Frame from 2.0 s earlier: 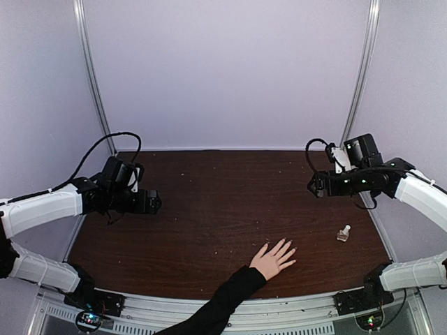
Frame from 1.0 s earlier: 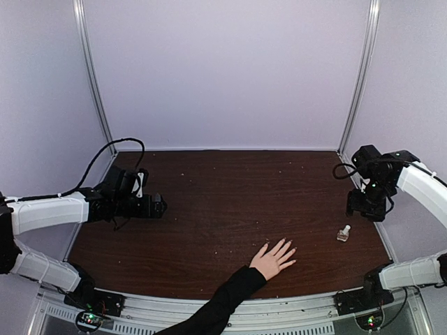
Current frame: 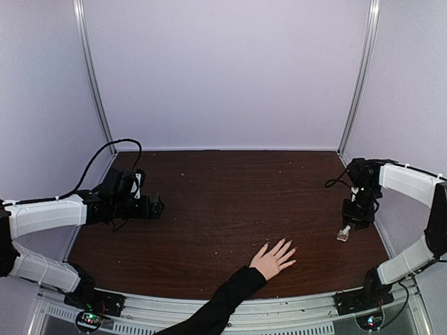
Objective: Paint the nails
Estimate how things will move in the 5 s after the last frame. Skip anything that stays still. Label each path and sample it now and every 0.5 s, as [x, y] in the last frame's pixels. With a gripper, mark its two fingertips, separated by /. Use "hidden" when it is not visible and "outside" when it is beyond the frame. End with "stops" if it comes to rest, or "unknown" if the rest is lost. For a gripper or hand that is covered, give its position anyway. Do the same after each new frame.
clear nail polish bottle with white cap: [344, 234] [344, 234] [344, 230] [338, 219] [296, 200] [260, 193] [244, 207] [236, 212] [234, 208] [227, 198] [217, 190]
robot's left gripper: [140, 206]/[163, 206] [139, 207]/[163, 207] [139, 208]/[162, 208] [142, 207]/[165, 208] [161, 199]/[179, 206] [201, 205]/[216, 229] [231, 208]/[243, 231] [232, 206]/[239, 218] [232, 206]/[237, 212] [226, 200]/[231, 206] [213, 194]/[218, 198]
robot's right gripper: [344, 227]/[355, 229] [344, 227]/[352, 229] [344, 229]/[350, 230] [345, 211]/[348, 212] [302, 186]/[305, 186] [261, 187]/[265, 187] [244, 201]/[248, 201] [238, 206]/[242, 206] [233, 204]/[243, 203] [248, 160]/[265, 163] [241, 169]/[254, 167]

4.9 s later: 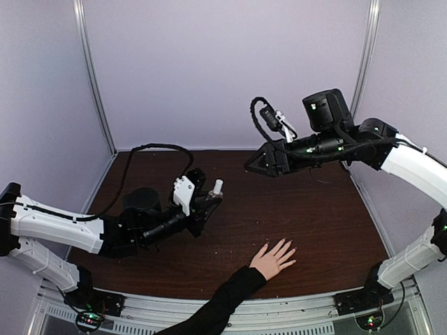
clear nail polish bottle with white cap: [217, 191] [218, 187] [220, 186] [220, 187] [222, 190] [224, 191] [227, 192] [234, 193] [239, 200] [228, 189] [227, 186]
robot's left gripper: [214, 194]/[219, 199] [216, 191]/[222, 195] [218, 191]/[224, 195] [219, 191]/[224, 194] [222, 194]/[227, 197] [223, 194]/[228, 198] [228, 191]/[232, 196] [237, 196]/[238, 202] [244, 199]/[243, 208] [230, 191]/[232, 198] [225, 185]/[230, 191]
robot's right gripper: [245, 166]/[259, 164] [224, 176]/[237, 174] [220, 179]/[231, 177] [219, 181]/[228, 179] [220, 184]/[226, 183] [222, 184]/[225, 183] [224, 182]/[226, 180] [229, 187]/[230, 183] [233, 190]/[229, 181] [234, 178]/[234, 161] [228, 168]/[236, 160]

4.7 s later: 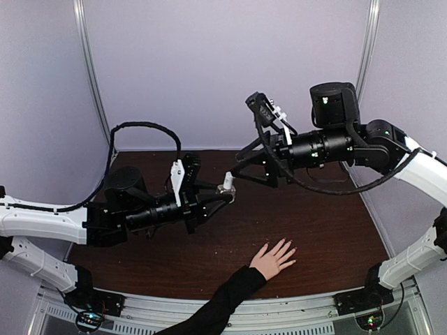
clear nail polish bottle with white cap: [226, 188] [227, 185] [227, 182] [227, 183] [232, 183] [232, 183] [231, 183] [232, 186] [235, 193] [228, 182] [222, 177]
robot's left gripper: [227, 189]/[231, 196] [225, 184]/[230, 190] [225, 184]/[230, 189] [226, 186]/[230, 191] [235, 186]/[237, 193] [232, 184]/[238, 196] [232, 186]/[238, 197] [233, 189]/[236, 195] [239, 198]/[240, 206] [229, 185]/[232, 192] [221, 180]/[226, 186]
robot's right gripper: [232, 171]/[237, 158] [226, 170]/[234, 164] [226, 172]/[229, 171] [224, 173]/[226, 172] [230, 171]/[231, 168] [230, 170]/[231, 167] [229, 172]/[230, 169] [228, 176]/[229, 172] [231, 183]/[230, 179] [234, 176]/[233, 156] [232, 157]/[251, 138]

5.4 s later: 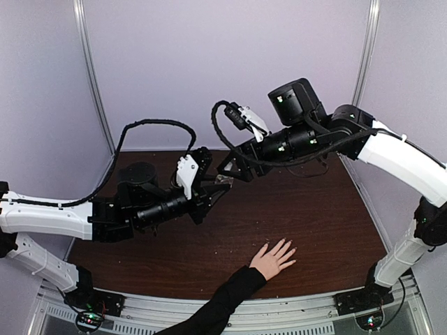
clear nail polish bottle with white cap: [225, 178] [224, 176] [225, 175] [230, 175] [230, 177] [232, 179] [234, 180] [236, 189] [224, 175] stops
robot's left gripper: [223, 180]/[228, 185] [222, 178]/[227, 183] [224, 179]/[228, 185] [232, 180]/[235, 186] [222, 176]/[230, 194] [230, 180]/[238, 195] [235, 184]/[239, 190] [240, 193]/[241, 200] [229, 182]/[232, 188] [220, 174]/[225, 179] [224, 175]/[229, 180]
robot's right gripper: [219, 169]/[236, 160] [225, 166]/[229, 164] [225, 167]/[227, 165] [230, 165]/[232, 162] [234, 164]/[235, 161] [232, 169]/[233, 166] [232, 172]/[234, 169] [234, 180]/[233, 176] [232, 184]/[232, 165] [226, 160]/[239, 152] [222, 163]/[233, 159]

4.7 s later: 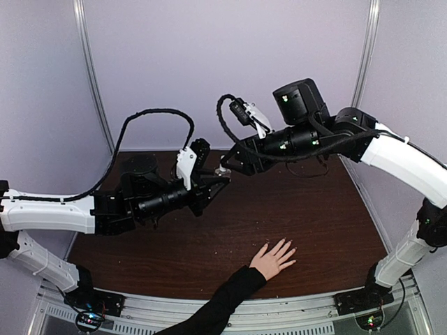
clear nail polish bottle with white cap: [223, 170] [224, 172] [227, 175] [232, 183] [233, 193] [226, 181] [222, 170] [223, 169] [223, 169] [228, 172] [232, 180]
robot's left gripper: [223, 175]/[227, 179] [224, 176]/[229, 181] [227, 179]/[231, 184] [238, 188]/[238, 195] [243, 204]/[240, 213] [230, 180]/[232, 188] [223, 175]/[227, 180] [224, 173]/[228, 178] [223, 173]/[228, 178] [228, 173]/[232, 178] [238, 185]/[239, 192]
robot's right gripper: [222, 162]/[235, 157] [224, 163]/[227, 162] [223, 166]/[226, 164] [228, 173]/[228, 170] [230, 189]/[228, 185] [229, 178]/[229, 156] [224, 156]/[237, 147] [222, 157]/[231, 152] [223, 157]/[226, 155] [223, 156]/[226, 153] [227, 164]/[228, 160]

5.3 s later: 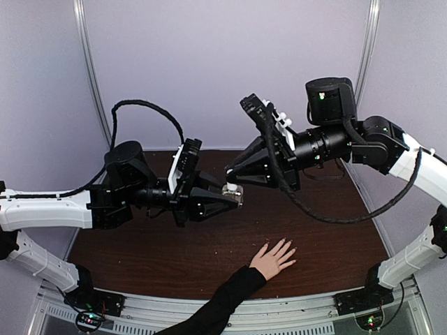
clear nail polish bottle with white cap: [233, 191] [231, 190] [224, 171] [222, 166] [223, 167] [226, 167] [231, 178] [232, 184] [229, 181] [226, 179] [218, 166]
robot's left gripper: [239, 196]/[237, 205] [236, 194]/[236, 202] [225, 174]/[229, 181] [222, 170]/[227, 176] [221, 171]/[226, 176] [226, 171]/[230, 177] [236, 184]/[237, 192] [242, 200]/[240, 209] [240, 206]/[236, 214] [232, 191]/[232, 199] [218, 170]/[223, 176]
robot's right gripper: [228, 175]/[227, 170] [228, 177]/[228, 154] [224, 155]/[235, 141] [221, 159]/[232, 153] [223, 160]/[226, 158] [224, 158]/[227, 155] [230, 170]/[231, 166] [235, 184]/[233, 179] [237, 191]/[231, 179] [238, 187]/[232, 160] [230, 162]/[244, 148]

